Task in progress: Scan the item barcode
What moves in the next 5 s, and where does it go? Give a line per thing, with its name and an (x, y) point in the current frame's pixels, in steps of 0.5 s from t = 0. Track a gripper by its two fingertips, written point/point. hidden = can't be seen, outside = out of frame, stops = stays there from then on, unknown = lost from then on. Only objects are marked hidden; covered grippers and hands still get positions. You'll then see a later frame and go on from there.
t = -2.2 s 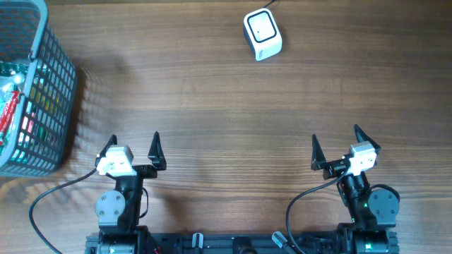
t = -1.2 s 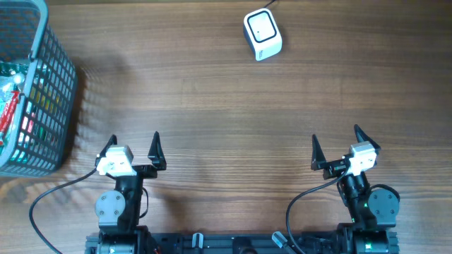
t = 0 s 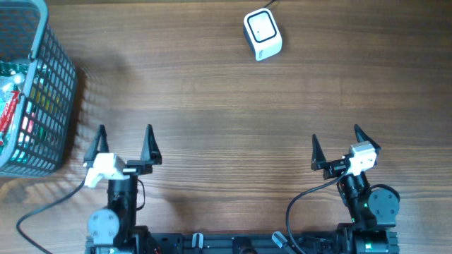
small yellow bottle with silver cap: (39, 96) (39, 96) hidden (39, 96) (39, 96) (39, 96) (37, 96) (15, 76) (28, 44) (124, 55) (227, 85)
robot's left gripper: (105, 125)/(145, 125) (37, 92)/(103, 94) outside outside/(7, 22) outside/(23, 68) (12, 97)/(38, 79) (25, 96)/(39, 86) outside/(12, 66) outside (127, 27)/(139, 26) (234, 74)/(245, 76)

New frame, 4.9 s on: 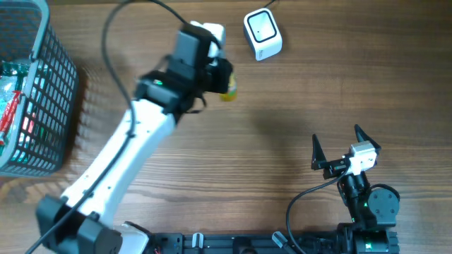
small yellow bottle with silver cap: (227, 85) hidden hidden hidden (286, 111) (286, 111) (287, 111) stops
robot's left gripper: (218, 66)/(230, 68) (281, 98)/(291, 101) (273, 104)/(305, 118) (267, 73)/(288, 83) (253, 109)/(255, 109) (264, 121)/(266, 121) (271, 125)/(272, 126) (273, 127)/(274, 127) (272, 116)/(274, 116) stops

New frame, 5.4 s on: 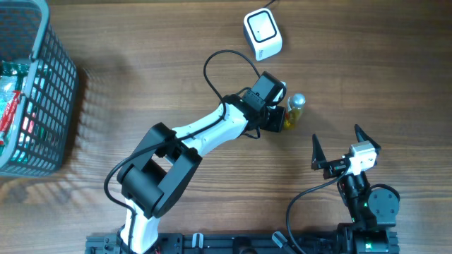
jar with green lid: (38, 133) (38, 133) hidden (38, 133) (38, 133) (38, 133) (37, 132) hidden hidden (196, 88) (218, 130)
robot's left gripper: (280, 120)/(281, 121) (209, 68)/(221, 68) outside/(0, 13) outside/(12, 95) (13, 143)/(38, 115) (22, 147)/(46, 120) (30, 140)/(44, 124) outside (25, 29)/(45, 18) (190, 81)/(208, 81) (210, 124)/(227, 124)

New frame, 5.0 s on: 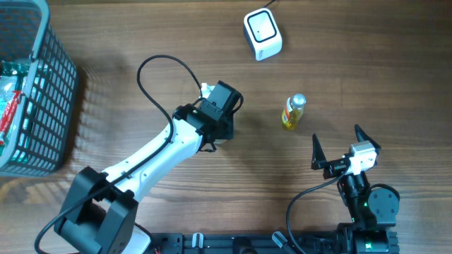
robot's left gripper: (210, 125)/(226, 125) (200, 126)/(233, 128) (194, 115)/(230, 118) (201, 118)/(224, 120) (205, 124)/(224, 118) (194, 114)/(205, 107) (190, 133)/(213, 126) (204, 133)/(226, 127) (215, 127)/(236, 120) (227, 126)/(234, 124) (226, 133)/(240, 130)

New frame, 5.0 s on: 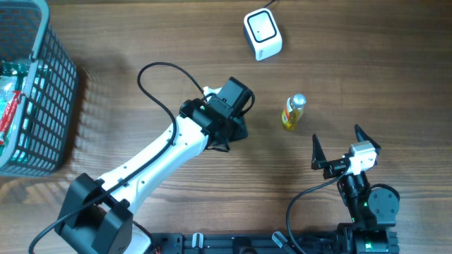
robot's left gripper: (226, 133)/(240, 130) (209, 136)/(224, 134) (198, 136)/(212, 135) (193, 105)/(224, 96) (178, 97)/(196, 87) (194, 127)/(212, 119) (193, 106)/(204, 101) (189, 102)/(199, 98) (194, 122)/(203, 118) (179, 107)/(196, 99) (202, 116)/(226, 120)

